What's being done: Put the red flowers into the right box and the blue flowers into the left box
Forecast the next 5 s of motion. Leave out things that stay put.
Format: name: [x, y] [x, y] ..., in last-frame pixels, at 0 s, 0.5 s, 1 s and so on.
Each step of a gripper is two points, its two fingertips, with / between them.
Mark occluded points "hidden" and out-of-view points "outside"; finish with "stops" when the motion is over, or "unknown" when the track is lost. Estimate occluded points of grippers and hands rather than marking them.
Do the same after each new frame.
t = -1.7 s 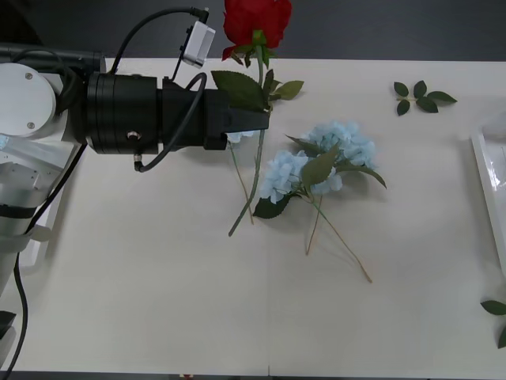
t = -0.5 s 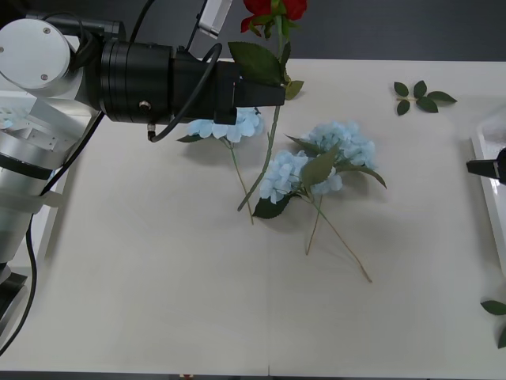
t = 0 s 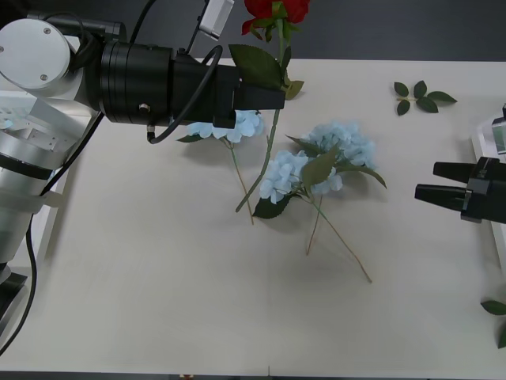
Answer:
red rose: [271, 66] [271, 66] [271, 66] [271, 66] [271, 66] [271, 66] [272, 66] [271, 66] [354, 82] [437, 98] hidden
robot's left gripper: [283, 98]/[282, 98] [283, 98]/[283, 98] [283, 98]/[283, 98] [283, 98]/[283, 98] [283, 98]/[283, 98] [283, 98]/[283, 98] [285, 99]/[281, 96] [291, 102]/[277, 94] [291, 102]/[276, 94] [264, 116]/[244, 101] [242, 141]/[207, 136]
robot's right gripper: [418, 188]/[434, 169] [381, 197]/[376, 176] [306, 188]/[303, 166] [254, 166]/[264, 149] [253, 148]/[263, 135] [253, 135]/[256, 132] [255, 133]/[255, 133] [255, 133]/[255, 133] [313, 144]/[313, 144] [434, 144]/[434, 144] outside

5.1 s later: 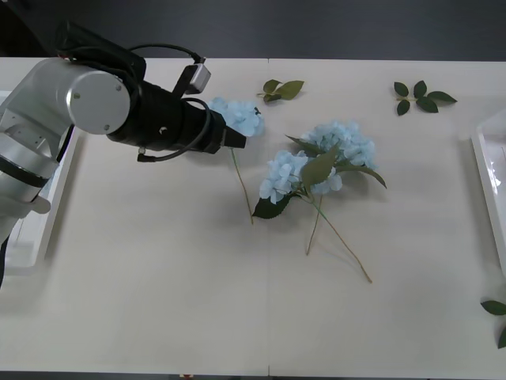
blue hydrangea: [229, 141] [229, 141] [229, 141] [229, 141] [229, 141] [229, 141] [229, 141] [229, 141] [230, 141] [233, 141] [231, 130]
robot's left gripper: [242, 142]/[205, 141] [232, 151]/[193, 159] [223, 159]/[183, 171] [224, 166]/[182, 175] [242, 168]/[200, 177] [247, 160]/[206, 168] [253, 169]/[214, 174] [256, 172]/[216, 177] [254, 175]/[216, 178] [237, 177]/[233, 177] [236, 166]/[235, 166]
robot's right gripper: outside outside outside outside outside outside [489, 186]/outside [451, 194]/[493, 209] [371, 200]/[411, 212] [334, 200]/[371, 212] [321, 202]/[358, 199]

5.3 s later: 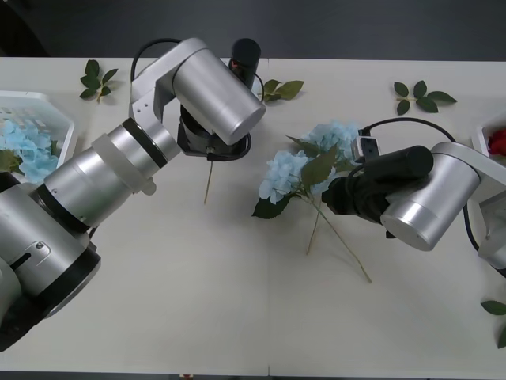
blue hydrangea: [226, 112] [168, 66] [89, 62] [13, 73] [5, 125] [6, 142] [8, 149] [8, 149] [8, 149] hidden hidden
blue hydrangea: [335, 165] [335, 165] [335, 165] [338, 165] [336, 165] [357, 143] [393, 129] [391, 135] stops
blue hydrangea: [303, 192] [303, 192] [300, 193] [300, 193] [304, 193] [321, 180] [365, 173] stops
robot's left gripper: [214, 148]/[214, 148] [150, 115]/[149, 115] [66, 110]/[65, 110] outside outside outside outside outside [38, 154]/[3, 125] [88, 176]/[76, 131] [102, 180]/[105, 140]
robot's right gripper: [326, 197]/[361, 198] [315, 187]/[348, 191] [310, 190]/[342, 195] [321, 192]/[332, 193] [327, 192]/[327, 192] [344, 170]/[344, 170] [388, 160]/[390, 160] [383, 176]/[420, 168] [386, 178]/[426, 173] [385, 175]/[425, 170] [374, 179]/[413, 174]

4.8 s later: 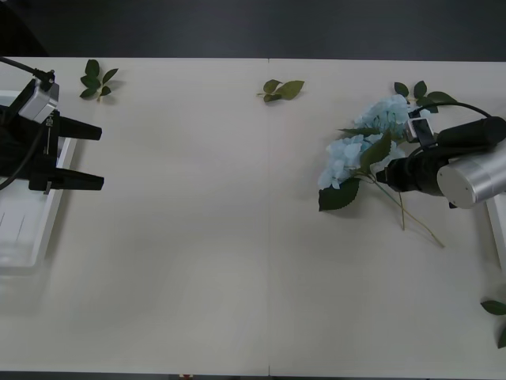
blue hydrangea: [391, 139] [391, 139] [392, 138] [414, 133] [446, 116] [427, 86] [385, 55] [328, 38] [275, 39] [256, 40] [256, 39]
robot's left gripper: [101, 180]/[100, 137] [108, 174]/[113, 138] [116, 173]/[123, 139] [116, 173]/[123, 139] [116, 173]/[123, 139] [116, 173]/[123, 139] [121, 175]/[128, 141] [128, 166]/[135, 130] [178, 170]/[189, 134] [207, 175]/[215, 139] [228, 182]/[233, 142]
robot's right gripper: [380, 177]/[420, 171] [378, 179]/[404, 176] [392, 177]/[392, 177] [410, 172]/[411, 172] [456, 156]/[456, 156] [425, 125]/[425, 126] [390, 94]/[390, 94] [315, 69]/[315, 69] [255, 74]/[255, 74] [239, 73]/[239, 73] [241, 71]/[241, 71]

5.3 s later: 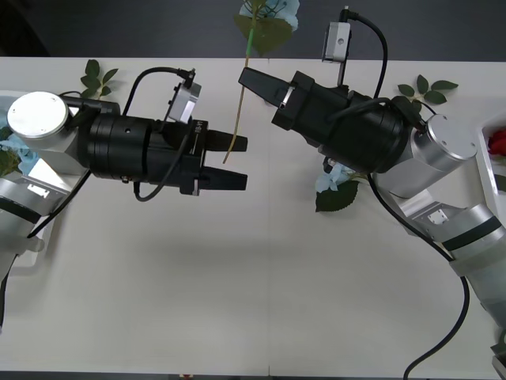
blue hydrangea: [257, 38] [260, 37] [265, 35] [262, 35] [210, 27] [96, 15] [27, 41] hidden hidden hidden [36, 162]
robot's left gripper: [245, 179]/[246, 145] [253, 168]/[253, 167] [253, 167]/[253, 167] [253, 168]/[253, 168] [192, 164]/[192, 164] [57, 135]/[57, 135] outside outside outside outside outside
robot's right gripper: [241, 71]/[241, 71] [241, 71]/[241, 71] [239, 70]/[240, 70] [238, 62]/[248, 68] [251, 60]/[262, 63] [294, 72]/[303, 77] [352, 145]/[378, 136] [410, 187]/[445, 161] [411, 208]/[442, 177] [395, 199]/[426, 172] [378, 205]/[407, 179]

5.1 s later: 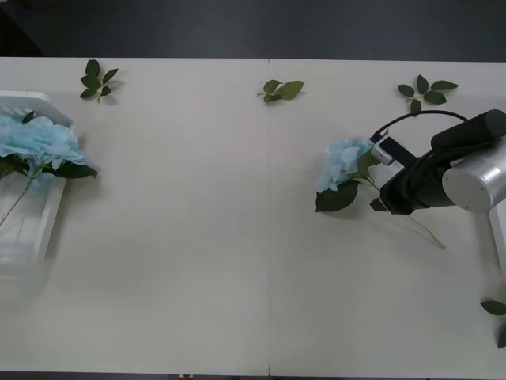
blue hydrangea: [36, 162] [42, 165] [46, 167] stops
blue hydrangea: [362, 176] [362, 176] [362, 176] [363, 175] [345, 130] [327, 85] [290, 55] [265, 36] [257, 31] stops
robot's left gripper: outside outside [15, 215]/outside [44, 199]/[36, 149] [58, 192]/[60, 146] [46, 184]/[51, 140] [75, 182]/[79, 151] [127, 166]/[134, 153] [171, 149]/[170, 135] [215, 144]/[208, 134] [231, 144]/[228, 140]
robot's right gripper: [374, 204]/[404, 178] [368, 203]/[392, 179] [374, 193]/[381, 186] [375, 192]/[376, 191] [351, 166]/[351, 166] [330, 108]/[330, 108] [278, 80]/[278, 80] [244, 53]/[244, 53] [239, 44]/[240, 44] [236, 50]/[236, 50] [237, 48]/[237, 49]

